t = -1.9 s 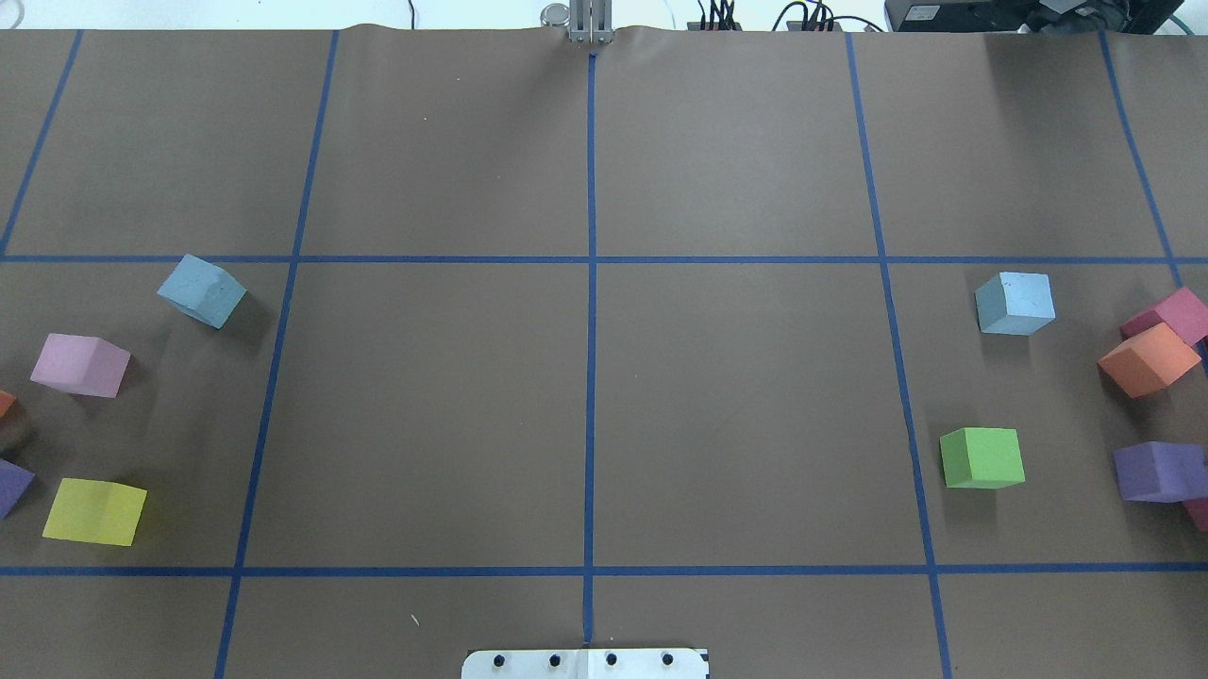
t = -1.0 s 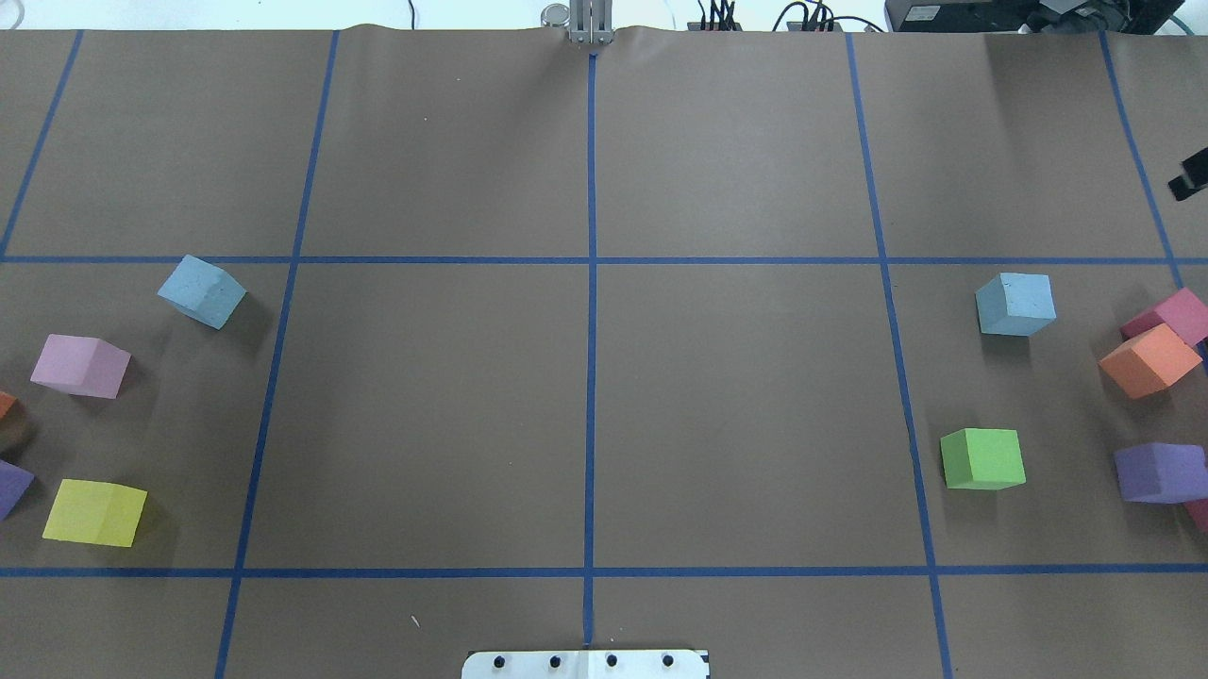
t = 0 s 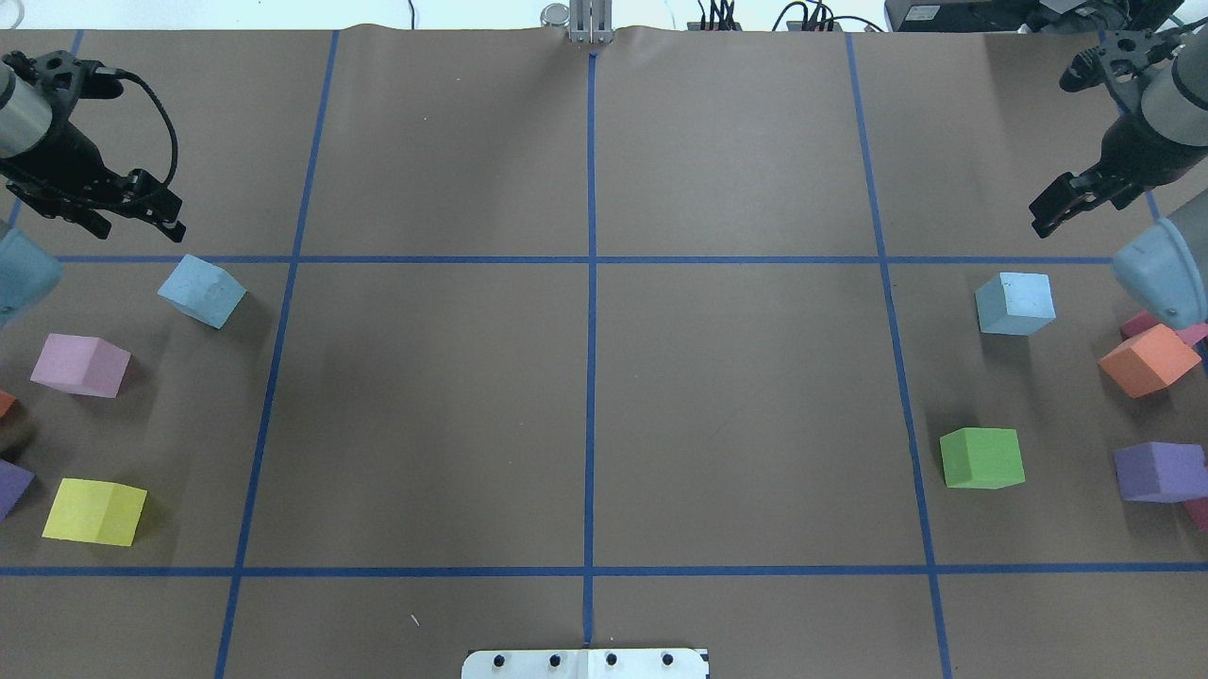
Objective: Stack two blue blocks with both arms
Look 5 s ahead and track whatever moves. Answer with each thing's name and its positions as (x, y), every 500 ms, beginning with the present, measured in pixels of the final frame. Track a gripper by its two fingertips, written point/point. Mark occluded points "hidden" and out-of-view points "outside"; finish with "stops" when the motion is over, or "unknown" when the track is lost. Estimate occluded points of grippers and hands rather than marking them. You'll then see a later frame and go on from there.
light blue block: (200, 290) (200, 290) (200, 290) (200, 290) (200, 290) (200, 290) (200, 290) (201, 291) (205, 294) (219, 294) (245, 258)
light blue block: (1015, 304) (1015, 304) (1015, 304) (1015, 304) (1015, 304) (1015, 304) (999, 296) (946, 267) (826, 239) (670, 234) (610, 274)
robot's left gripper: (108, 233)/(177, 237) (140, 240)/(206, 250) (159, 251)/(223, 263) (170, 272)/(232, 286) (163, 282)/(225, 295) (162, 283)/(224, 297) (162, 284)/(224, 297) (160, 281)/(223, 295) (175, 288)/(230, 302) (200, 290)/(238, 299) (230, 252)/(270, 256)
robot's right gripper: (1040, 230)/(1111, 204) (1011, 248)/(1084, 237) (1010, 275)/(1082, 267) (1012, 289)/(1083, 283) (998, 297)/(1067, 292) (984, 302)/(1052, 298) (985, 304)/(1031, 300) (938, 263)/(981, 259) (811, 229)/(858, 231) (654, 228)/(700, 233) (585, 272)/(629, 276)

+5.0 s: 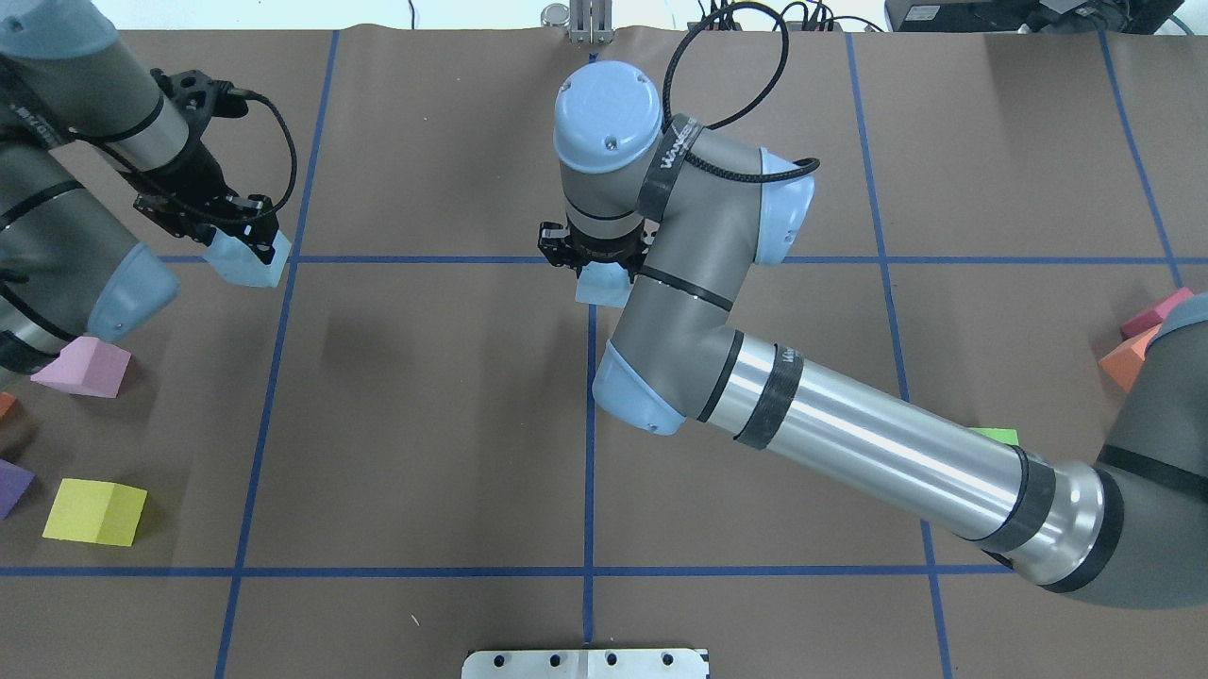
light blue block: (247, 255) (289, 222) (344, 212) (435, 224) (521, 252) (559, 280) (579, 295) stops
light blue block: (604, 277) (590, 312) stops
robot's left gripper: (234, 248)/(275, 252) (276, 220)/(319, 216) (304, 213)/(348, 205) (414, 228)/(458, 222) (512, 255)/(557, 252) (547, 283)/(591, 280) (554, 295)/(600, 291) (545, 290)/(617, 284) (468, 213)/(543, 201) (169, 138)/(246, 143) outside
robot's right gripper: (583, 277)/(627, 280) (572, 314)/(614, 316) (555, 298)/(621, 300) (614, 204)/(686, 209) (721, 164)/(793, 159) (774, 151)/(845, 144) (778, 151)/(850, 144) (781, 152)/(852, 146) (846, 135)/(921, 135) (1051, 145)/(1131, 155) outside

